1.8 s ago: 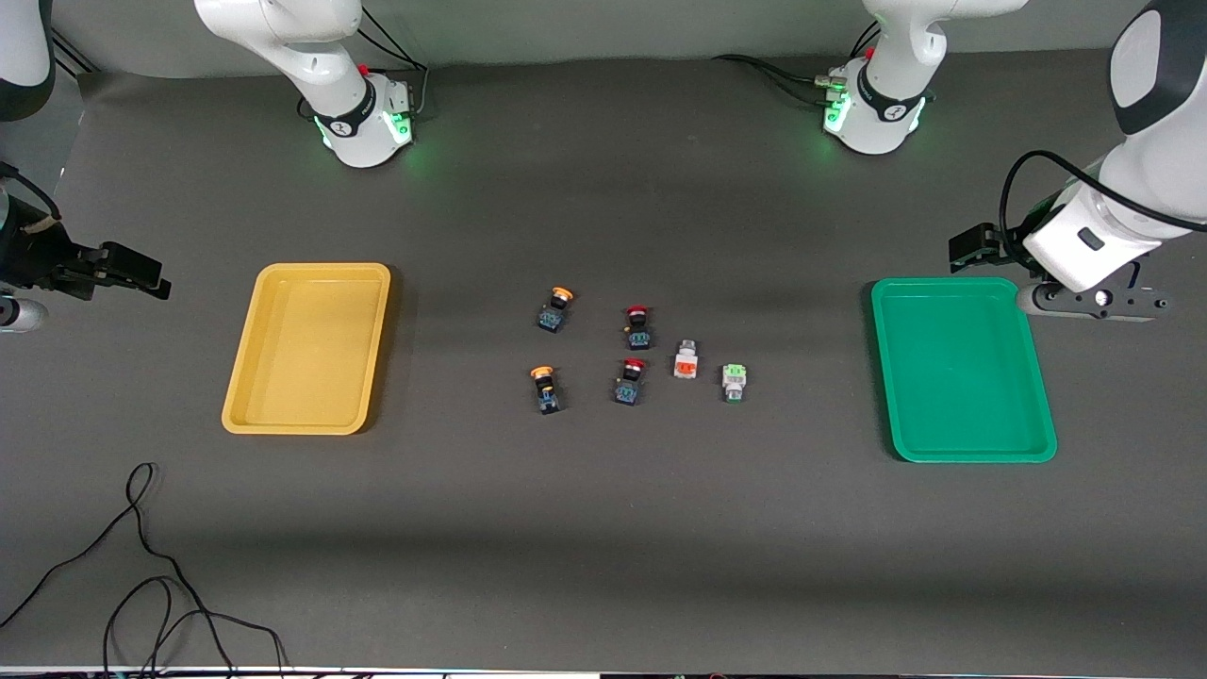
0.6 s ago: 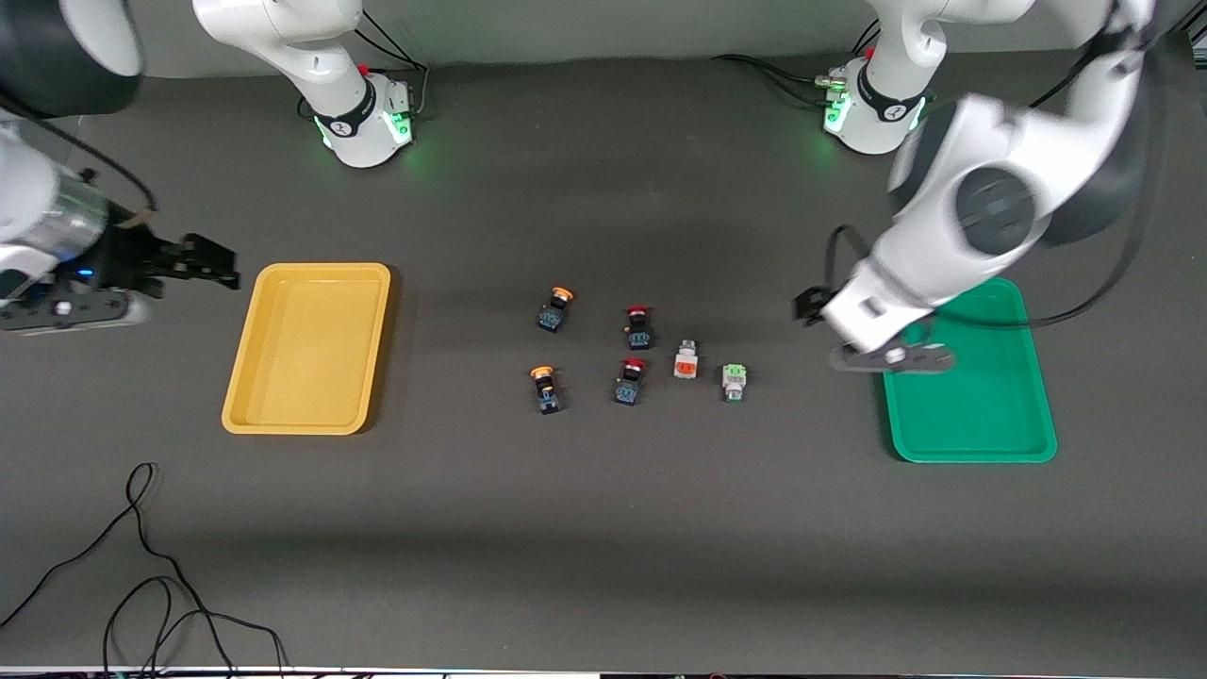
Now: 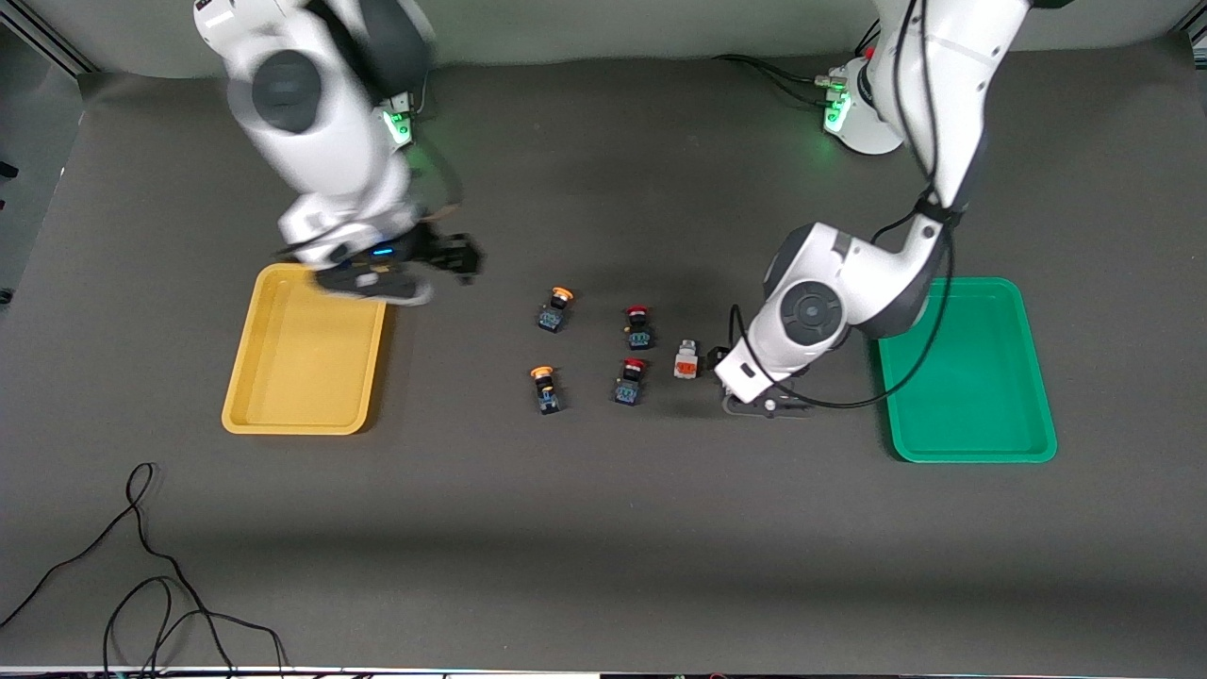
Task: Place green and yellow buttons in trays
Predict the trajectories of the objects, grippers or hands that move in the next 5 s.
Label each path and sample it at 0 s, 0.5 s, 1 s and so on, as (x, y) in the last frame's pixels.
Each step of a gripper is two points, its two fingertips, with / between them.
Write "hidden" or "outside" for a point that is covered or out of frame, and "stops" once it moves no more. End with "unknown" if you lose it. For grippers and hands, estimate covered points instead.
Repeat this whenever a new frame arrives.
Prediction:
white button with green top: hidden hidden hidden hidden (1026, 347) (1018, 358) (1009, 371) (1003, 379) stops
black button with yellow cap: (554, 309) (554, 309) (554, 309) (554, 309) (558, 308) (494, 320) (417, 334) (355, 347) (315, 356) (285, 363) (285, 364)
robot's left gripper: (723, 370)/(774, 372) (708, 372)/(755, 375) (726, 375)/(747, 376) (832, 324)/(859, 324) (997, 324)/(1025, 328) (979, 362)/(1003, 366) (999, 371)/(1022, 376) (988, 372)/(1009, 375) (981, 371)/(1008, 373) (955, 367)/(1010, 372) (798, 363)/(854, 359)
robot's right gripper: (404, 272)/(466, 279) (522, 246)/(578, 258) (524, 279)/(572, 290) (528, 305)/(572, 317) (541, 316)/(566, 323) (550, 317)/(569, 322) (476, 323)/(500, 325) (275, 368)/(300, 363) (250, 365)/(271, 362) (273, 374)/(295, 369) (239, 385)/(285, 374)

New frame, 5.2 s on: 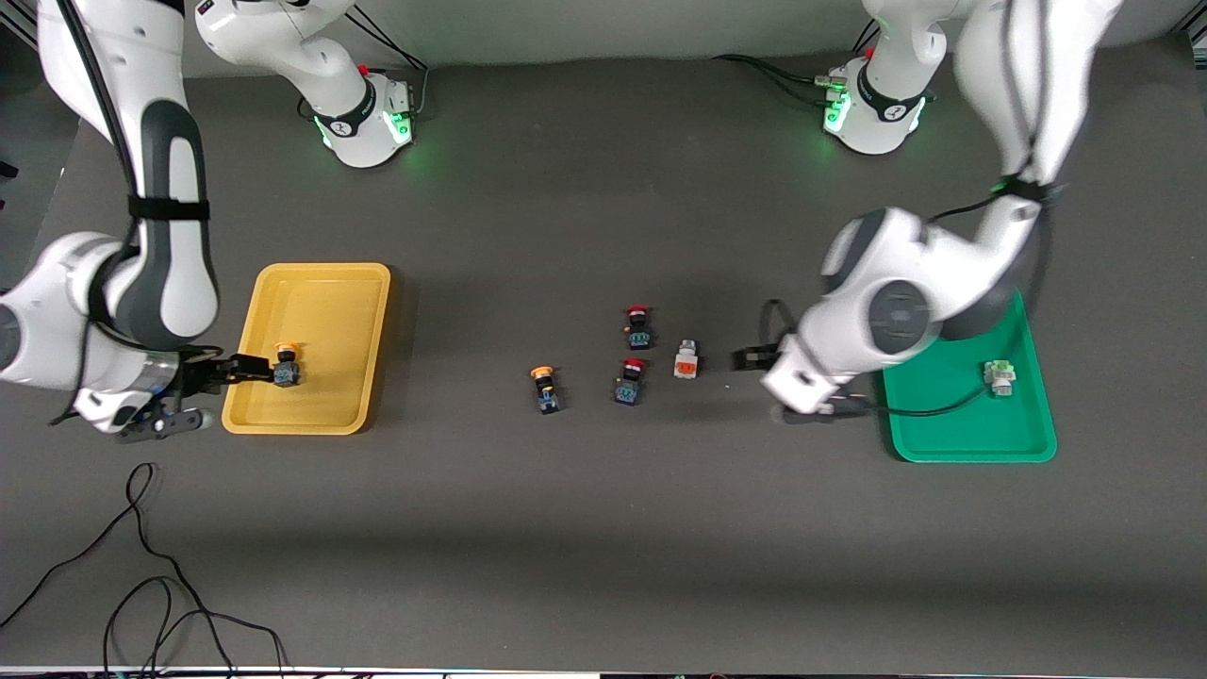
black button with yellow cap: (545, 389) (545, 389) (545, 389) (545, 389) hidden hidden (511, 381) (387, 364) hidden hidden (345, 360)
robot's left gripper: (741, 365)/(796, 360) (681, 375)/(730, 369) (676, 363)/(724, 361) (679, 363)/(720, 362) (687, 371)/(728, 369) (690, 376)/(732, 373) (687, 373)/(729, 369) (683, 372)/(722, 361) (681, 366)/(701, 360) (722, 356)/(745, 352) (921, 339)/(950, 342)
robot's right gripper: (220, 387)/(270, 377) (314, 387)/(372, 383) (475, 387)/(530, 393) (515, 408)/(566, 413) (530, 408)/(576, 410) (536, 416)/(553, 417) (504, 409)/(522, 410) (363, 396)/(384, 393) (311, 392)/(328, 388) (328, 382)/(344, 379) (317, 391)/(360, 381)

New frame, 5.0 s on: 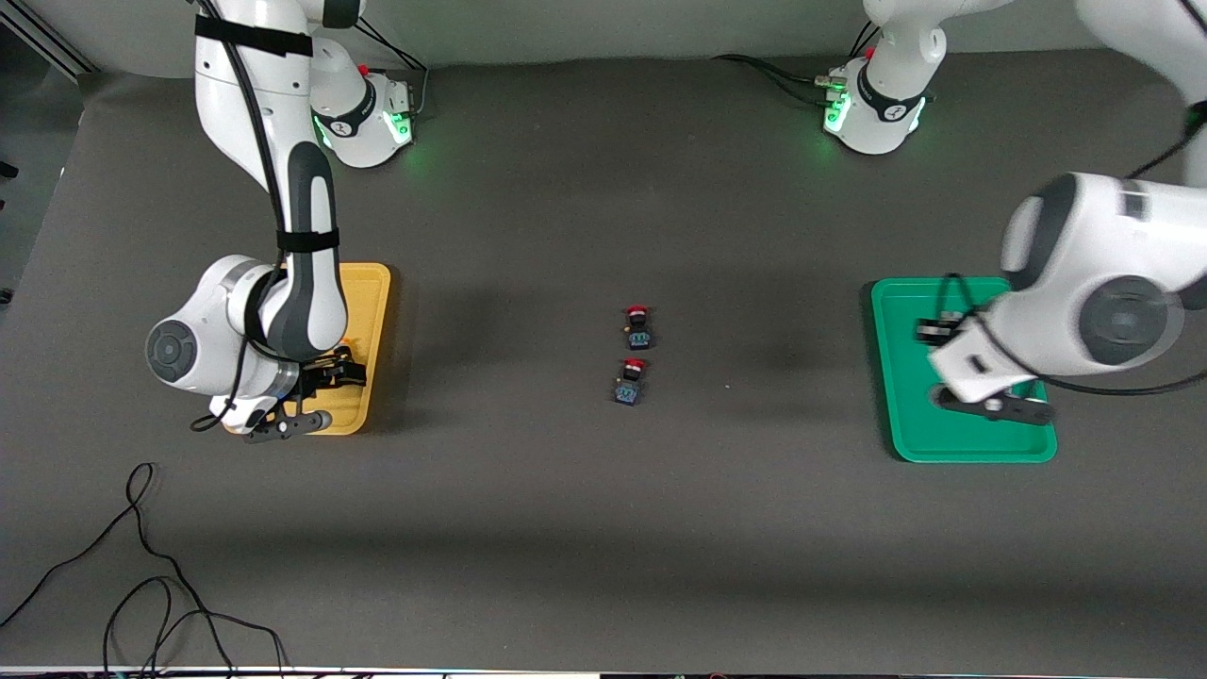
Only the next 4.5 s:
robot's left gripper: (930, 339)/(959, 343) (980, 368)/(1005, 375) (943, 371)/(965, 377) (929, 375)/(966, 383) (971, 336)/(1040, 340) (1008, 288)/(1093, 289) (995, 291)/(1079, 293) (984, 290)/(1069, 294) (980, 288)/(1063, 290) (977, 276)/(1058, 275)
robot's right gripper: (316, 392)/(360, 381) (330, 418)/(382, 405) (266, 385)/(328, 370) (188, 350)/(253, 339) (144, 315)/(209, 308) (106, 293)/(171, 289) (93, 289)/(162, 288) stops

